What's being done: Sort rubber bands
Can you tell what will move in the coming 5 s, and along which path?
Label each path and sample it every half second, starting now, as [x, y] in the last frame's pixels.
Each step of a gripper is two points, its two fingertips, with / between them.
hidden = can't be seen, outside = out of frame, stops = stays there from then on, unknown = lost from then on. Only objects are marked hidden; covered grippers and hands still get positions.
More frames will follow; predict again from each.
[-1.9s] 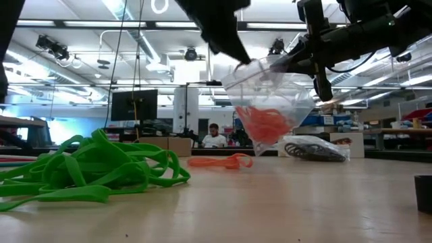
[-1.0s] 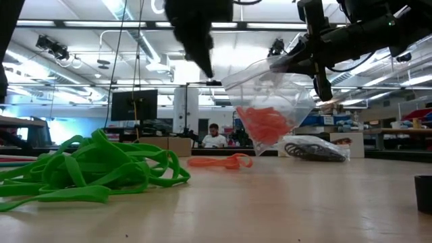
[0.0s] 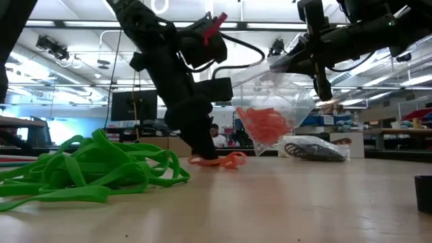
orange rubber band: [214, 161] [219, 111] [239, 56] [249, 51] [245, 58] [241, 52] [247, 65] [251, 59] [252, 62] [252, 65] [250, 108]
robot's left gripper: [214, 168]/[214, 170] [222, 124]/[222, 124] [248, 30]/[248, 30] [256, 65]/[256, 65] [251, 64]/[253, 57] [250, 45]/[251, 37] [253, 65]/[255, 64] [263, 44]/[265, 33] [252, 66]/[255, 58] [254, 67]/[257, 59] [251, 68]/[254, 61]

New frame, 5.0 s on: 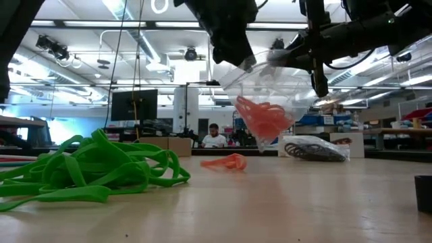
orange rubber band: [262, 110] [263, 111] [262, 111] [262, 111] [262, 110] [254, 106] [257, 107] [258, 107] [258, 107] [259, 107] [261, 110]
orange rubber band: [250, 108] [252, 109] [252, 107] [251, 108] [250, 107] [242, 103] [244, 108] [245, 108] [245, 108] [247, 109] [249, 113]
orange rubber band: [223, 162] [223, 162] [223, 162] [232, 160] [234, 136] [250, 41] [267, 25] [265, 56] [264, 87] [263, 107] [264, 108]
robot's left gripper: [251, 68]/[254, 61] [195, 47]/[184, 38] [209, 131]/[198, 131] [221, 158]/[209, 160] [207, 161]/[207, 161] [241, 23]/[241, 23] [265, 19]/[265, 19] [249, 72]/[249, 72] [250, 67]/[248, 65] [243, 41]/[241, 34] [214, 70]/[204, 56]

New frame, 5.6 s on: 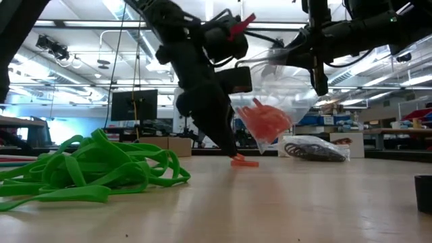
clear zip bag with orange rubber bands: [269, 97] [271, 99] [270, 100] [268, 100] [268, 99] [266, 94] [262, 79] [260, 61] [259, 51] stops
orange rubber band: [263, 112] [266, 115] [265, 115] [261, 115] [261, 114] [261, 109] [258, 95] [254, 78] [252, 69] [252, 68] [255, 71]
orange rubber band: [251, 117] [253, 119] [252, 119] [249, 118] [249, 117] [249, 111] [244, 96] [242, 78] [240, 68] [240, 66] [242, 71]
orange rubber band: [265, 110] [269, 114] [269, 114] [268, 113] [268, 112] [268, 107] [264, 92] [261, 75] [259, 64] [259, 63] [260, 67]
orange rubber band: [244, 161] [239, 153] [247, 98] [251, 32] [258, 76] [270, 104] [270, 92] [267, 79] [265, 71] [265, 70] [269, 74]
robot's left gripper: [236, 153]/[233, 154] [239, 166]/[237, 166] [238, 121]/[238, 121] [250, 30]/[250, 30] [246, 66]/[245, 63] [227, 59]/[226, 55] [200, 53]/[199, 49] [200, 44]/[200, 36] [212, 38]/[213, 33] [226, 39]/[230, 35] [233, 35]/[236, 31]
robot's right gripper: [269, 59]/[269, 59] [269, 62]/[269, 62] [270, 64]/[270, 64] [269, 63]/[269, 63] [269, 61]/[269, 61] [269, 59]/[269, 60] [266, 37]/[266, 38] [266, 23]/[266, 24] [268, 18]/[268, 19] stops

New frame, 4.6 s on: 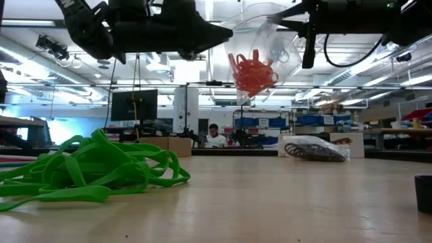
clear zip bag with orange rubber bands: [259, 51] [261, 54] [252, 63] [242, 70] [231, 80] [219, 95] [215, 101] [216, 101] [217, 100] [217, 98] [217, 96]
orange rubber band: [252, 68] [255, 72] [243, 81] [232, 87] [220, 96] [205, 108] [200, 114] [201, 117] [204, 116] [207, 113] [209, 111]
orange rubber band: [240, 66] [242, 72] [229, 76] [219, 80] [210, 87] [194, 97] [188, 101] [189, 103] [192, 101] [195, 99] [198, 97]
orange rubber band: [259, 63] [261, 68] [250, 74] [241, 82] [230, 95] [215, 104] [210, 110] [212, 116] [215, 115] [218, 112] [221, 109]
orange rubber band: [265, 70] [269, 75] [257, 84] [246, 93] [236, 102] [220, 109] [215, 114] [218, 119] [221, 117] [225, 114] [228, 111]
robot's left gripper: [228, 37]/[232, 32] [234, 38]/[236, 37] [229, 37]/[229, 37] [212, 42]/[212, 42] [216, 39]/[216, 39] [203, 61]/[203, 61] [202, 60]/[202, 60] [201, 61]/[201, 61] [202, 60]/[202, 60] [205, 56]/[205, 56] [207, 51]/[207, 51]
robot's right gripper: [268, 18]/[268, 19] [268, 20]/[268, 20] [266, 22]/[266, 23] [258, 45]/[258, 45] [246, 63]/[246, 63] [266, 72]/[266, 72] [247, 49]/[247, 51] [219, 24]/[219, 26] [249, 58]/[252, 64] [266, 77]/[269, 83] [255, 81]/[258, 86]

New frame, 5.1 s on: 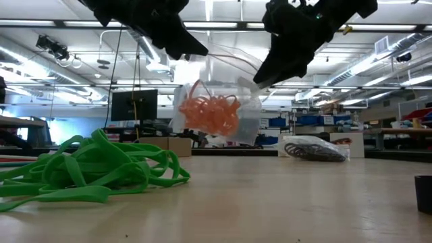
clear zip bag with orange rubber bands: [217, 96] [218, 96] [228, 78] [239, 59] [233, 62] [233, 59] [240, 49] [248, 39] stops
orange rubber band: [210, 110] [209, 110] [219, 92] [229, 74] [225, 81] [226, 82] [235, 73] [243, 64] stops
orange rubber band: [198, 97] [197, 99] [203, 81] [210, 63] [207, 67] [209, 68] [217, 63] [224, 58] stops
orange rubber band: [222, 109] [221, 107] [235, 86] [248, 66] [243, 79] [244, 82] [252, 68] [260, 55] [261, 58] stops
orange rubber band: [229, 110] [226, 107] [242, 89] [257, 70] [251, 82] [251, 83] [260, 71] [269, 59] [270, 61] stops
robot's left gripper: [207, 52]/[206, 52] [205, 55]/[205, 55] [204, 45]/[203, 45] [212, 20]/[212, 20] [213, 22]/[213, 21] [215, 16]/[215, 16] [219, 9]/[219, 9] [221, 5]/[221, 5] stops
robot's right gripper: [255, 81]/[258, 86] [258, 70]/[258, 70] [263, 36]/[263, 36] [284, 40]/[284, 40] [273, 11]/[273, 11] [284, 73]/[284, 73] [285, 57]/[285, 58] [294, 53]/[294, 57] [287, 20]/[288, 27] [285, 8]/[285, 14] [285, 8]/[285, 13]

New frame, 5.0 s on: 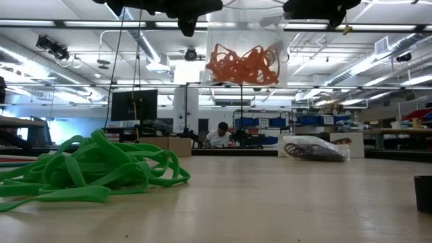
clear zip bag with orange rubber bands: [246, 41] [248, 40] [254, 30] [269, 36] [265, 55] [245, 53] [246, 46] [258, 39] [268, 31] [277, 22] [282, 17]
orange rubber band: [242, 68] [246, 65] [254, 51] [270, 52] [268, 70] [247, 64] [248, 63] [263, 60] [273, 52] [282, 42] [287, 36]
orange rubber band: [223, 59] [226, 58] [232, 50] [250, 60] [256, 80] [237, 75] [240, 73] [248, 66] [252, 56] [256, 46] [259, 39]
orange rubber band: [259, 61] [263, 57] [273, 40] [286, 36] [277, 58] [256, 51] [255, 51] [276, 50] [290, 40] [302, 28] [309, 21]
orange rubber band: [268, 63] [272, 60] [283, 43] [297, 39] [284, 60] [262, 53] [259, 55] [284, 55] [301, 44] [316, 31] [325, 24]
robot's left gripper: [221, 5]/[221, 5] [221, 6]/[221, 6] [218, 7]/[216, 2] [200, 17]/[199, 6] [207, 49]/[205, 37] [260, 2]/outside [262, 106]/[266, 108] [243, 73]/[243, 72] [220, 58]/[221, 54] [214, 28]/[210, 15] [215, 25]/[210, 6]
robot's right gripper: [285, 8]/[285, 13] [282, 6]/[282, 6] outside outside [270, 20]/[270, 20] [252, 8]/[252, 8] [243, 5]/[243, 5] outside outside outside outside

